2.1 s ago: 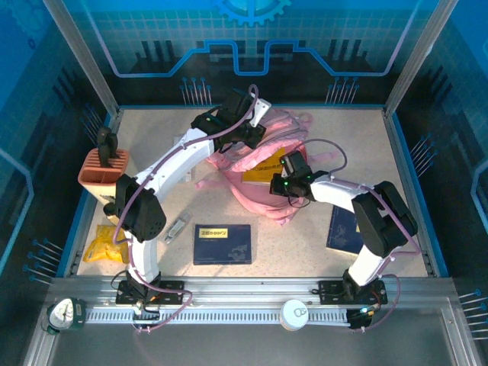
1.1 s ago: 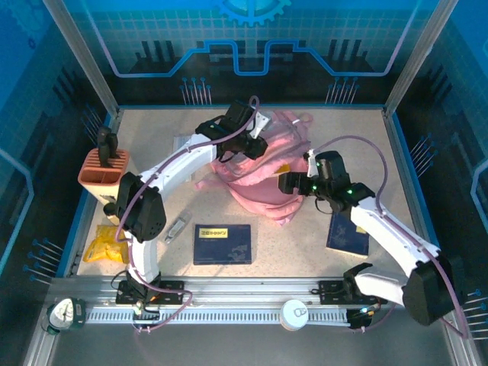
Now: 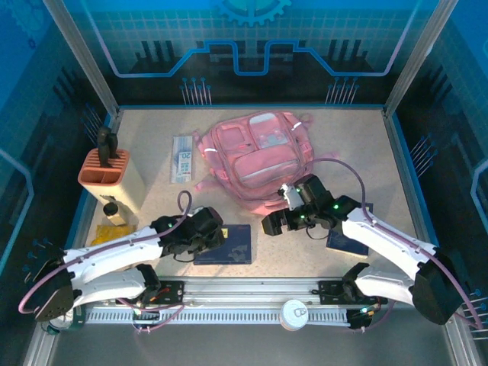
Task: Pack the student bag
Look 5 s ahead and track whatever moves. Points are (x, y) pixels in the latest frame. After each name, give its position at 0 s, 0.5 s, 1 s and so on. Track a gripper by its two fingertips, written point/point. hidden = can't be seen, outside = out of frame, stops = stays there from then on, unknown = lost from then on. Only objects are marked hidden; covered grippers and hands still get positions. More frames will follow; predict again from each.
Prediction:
dark blue book with yellow label: (223, 244) (221, 243) (226, 235) (228, 231) (228, 231) (228, 231) (226, 231) (225, 230) stops
robot's left gripper: (207, 242)/(219, 238) (203, 242)/(210, 238) (216, 217)/(222, 216) (214, 211)/(222, 209) (196, 242)/(205, 236) (204, 238)/(211, 233) (201, 225)/(207, 220) (202, 236)/(209, 231) (203, 240)/(209, 235) stops
robot's right gripper: (264, 226)/(284, 221) (263, 225)/(284, 221) (259, 220)/(280, 215) (247, 232)/(268, 225) (240, 232)/(262, 226) (240, 234)/(263, 230) (235, 244)/(257, 238) (238, 232)/(255, 229) (233, 236)/(248, 232) (230, 236)/(243, 234) (232, 235)/(241, 234)

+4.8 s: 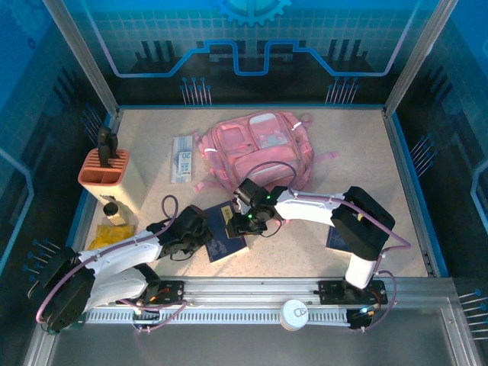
dark blue book with yellow label: (221, 232) (221, 231) (223, 229) (226, 226) (227, 225) (227, 224) (228, 222) (227, 221) (229, 206) (240, 188) (251, 179)
robot's left gripper: (203, 240)/(209, 236) (203, 240)/(209, 236) (203, 240)/(210, 234) (200, 236)/(209, 226) (208, 234)/(217, 221) (210, 233)/(220, 219) (216, 230)/(220, 223) (221, 224)/(222, 223) (220, 212)/(221, 211) (235, 185)/(236, 184) (242, 182)/(243, 181)
robot's right gripper: (231, 236)/(242, 235) (233, 234)/(239, 234) (236, 234)/(236, 234) (237, 229)/(237, 229) (239, 228)/(240, 229) (240, 226)/(240, 226) (243, 227)/(243, 227) (246, 229)/(246, 229) (240, 216)/(255, 223) (247, 193)/(257, 204) (263, 186)/(265, 190)

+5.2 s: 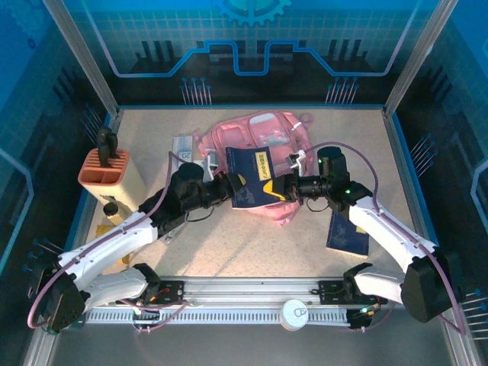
dark blue book with yellow label: (253, 178) (272, 183) (297, 191) (309, 192) (313, 191) (312, 188) (307, 181) (307, 180) (305, 194) (281, 190) (268, 177)
robot's left gripper: (243, 182)/(245, 181) (236, 183)/(247, 180) (245, 180)/(261, 186) (264, 174)/(279, 188) (265, 175)/(275, 184) (268, 171)/(269, 172) (263, 159)/(264, 159) (257, 148)/(258, 148) stops
robot's right gripper: (266, 189)/(266, 190) (284, 193)/(285, 193) (308, 203)/(309, 204) (322, 202)/(323, 203) (321, 201)/(322, 202) (323, 197)/(324, 198) (319, 194)/(320, 195) (310, 195)/(311, 195) (314, 206)/(315, 207) (289, 197)/(290, 198) (275, 176)/(285, 182)

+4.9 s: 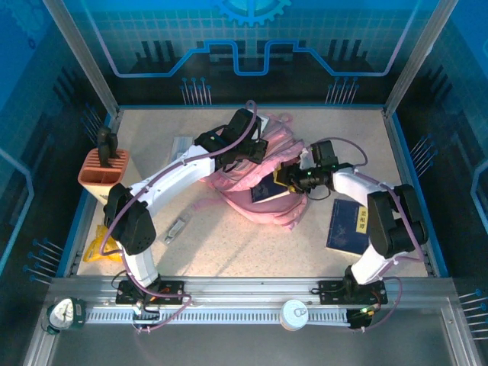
dark blue book with yellow label: (268, 177) (268, 178) (267, 172) (265, 166) hidden hidden hidden hidden hidden hidden hidden
dark blue book with yellow label: (350, 228) (350, 228) (350, 228) (350, 228) (350, 228) (350, 228) (342, 226) (335, 224) (330, 224) stops
robot's left gripper: (261, 147)/(261, 147) (260, 145)/(261, 145) (263, 147)/(264, 147) (263, 146)/(264, 147) (275, 167)/(276, 168) (278, 168)/(291, 174) (278, 201)/(291, 201) (283, 203)/(294, 201) (285, 211)/(295, 210) (312, 219)/(322, 218) (312, 227)/(322, 226)
robot's right gripper: (275, 180)/(281, 185) (287, 193)/(297, 196) (282, 190)/(284, 191) (282, 183)/(289, 185) (313, 199)/(327, 206) (318, 216)/(335, 227) (317, 224)/(331, 234) (307, 221)/(317, 227) (314, 209)/(329, 218) (343, 210)/(363, 227) (337, 221)/(356, 239)

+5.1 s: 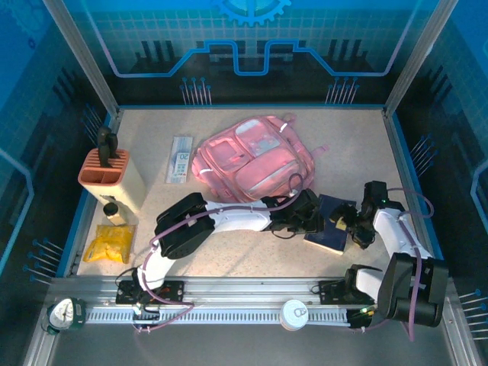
dark blue book with yellow label: (330, 224) (330, 224) (329, 223) (329, 223) (328, 221) (328, 220) (320, 199) (305, 178) (287, 170) (284, 169) (286, 165)
robot's left gripper: (310, 226)/(319, 226) (305, 220)/(311, 220) (310, 224)/(315, 224) (309, 223)/(313, 223) (309, 223)/(313, 223) (307, 222)/(317, 221) (294, 198)/(311, 194) (262, 177)/(277, 168) (270, 166)/(274, 162) (271, 164)/(273, 162) (273, 157)/(274, 156)
robot's right gripper: (333, 220)/(353, 239) (333, 219)/(350, 236) (330, 221)/(346, 237) (333, 218)/(344, 229) (337, 222)/(340, 225) (338, 220)/(338, 221) (346, 195)/(346, 195) (317, 178)/(317, 178) (302, 175)/(302, 175) (300, 172)/(300, 173) (302, 172)/(311, 183)

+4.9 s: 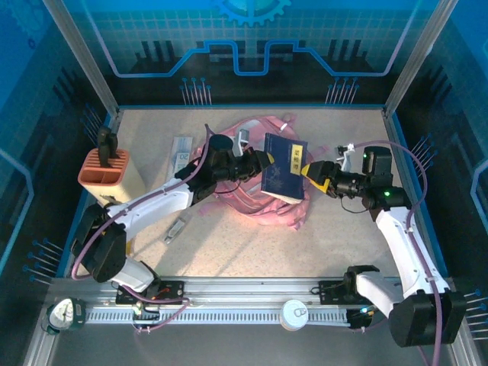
dark blue book with yellow label: (284, 169) (293, 150) (294, 154) (295, 157) (322, 171) (327, 175) (327, 177) (326, 180) (309, 178) (286, 174) (268, 172)
robot's left gripper: (272, 161)/(273, 160) (279, 145)/(280, 144) (272, 153)/(273, 152) (267, 163)/(275, 161) (268, 178)/(282, 185) (271, 176)/(286, 188) (276, 181)/(280, 184) (272, 160)/(273, 161) (267, 148)/(268, 149) stops
robot's right gripper: (303, 171)/(311, 179) (296, 168)/(301, 183) (300, 170)/(301, 175) (309, 173)/(309, 174) (332, 184)/(333, 185) (338, 188)/(339, 189) (337, 189)/(338, 190) (338, 191)/(339, 192) (299, 196)/(300, 197) (279, 178)/(282, 181) (288, 192)/(293, 196)

